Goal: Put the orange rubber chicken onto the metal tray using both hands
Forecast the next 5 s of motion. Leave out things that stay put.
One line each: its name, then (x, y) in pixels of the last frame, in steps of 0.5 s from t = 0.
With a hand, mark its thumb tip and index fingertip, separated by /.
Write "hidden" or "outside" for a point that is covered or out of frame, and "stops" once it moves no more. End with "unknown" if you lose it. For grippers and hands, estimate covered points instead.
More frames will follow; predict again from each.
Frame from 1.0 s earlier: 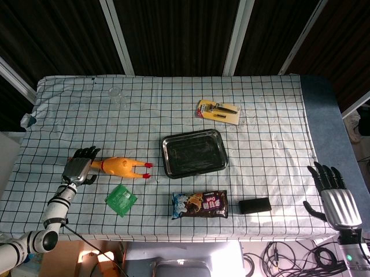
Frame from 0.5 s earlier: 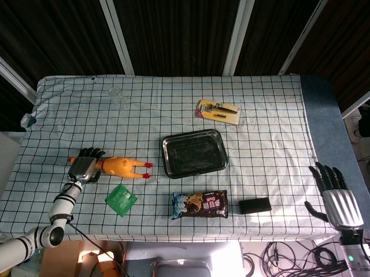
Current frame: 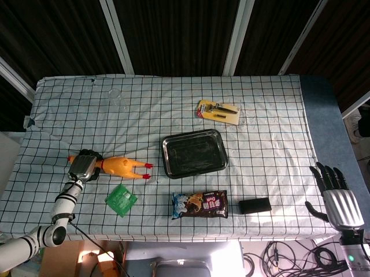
orange rubber chicken: (114, 166) (119, 156) (123, 155) (139, 162) (142, 162) (142, 163) (142, 164) stops
left robot hand: (99, 168)/(102, 159) (101, 160)/(105, 152) (106, 163)/(108, 153) (121, 168)/(124, 158) (123, 168)/(127, 158) (123, 168)/(127, 158) (124, 170)/(128, 159) stops
right robot hand: (306, 202)/(310, 167) (304, 203)/(307, 167) (254, 188)/(250, 152) (194, 173)/(191, 133) (165, 177)/(156, 144) (157, 174)/(149, 146) (156, 172)/(151, 152) (157, 173)/(150, 148) (157, 175)/(149, 146) (156, 175)/(150, 154) (156, 173)/(151, 154)

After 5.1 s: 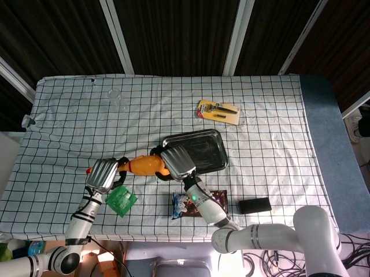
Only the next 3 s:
orange rubber chicken: (143, 166) (138, 160) (160, 156) (177, 149) (186, 153) (189, 157) (189, 158)
metal tray: (194, 154) (194, 154) (194, 154) (194, 154) (201, 151) stops
left robot hand: (124, 171)/(128, 162) (120, 167)/(124, 157) (142, 162)/(145, 152) (161, 158)/(164, 147) (170, 163)/(172, 143) (177, 168)/(176, 139) (119, 167)/(119, 136)
right robot hand: (156, 173)/(151, 154) (171, 174)/(160, 137) (214, 158)/(208, 116) (229, 145)/(228, 103) (243, 139)/(244, 97) (244, 140)/(244, 98) (254, 154)/(251, 113)

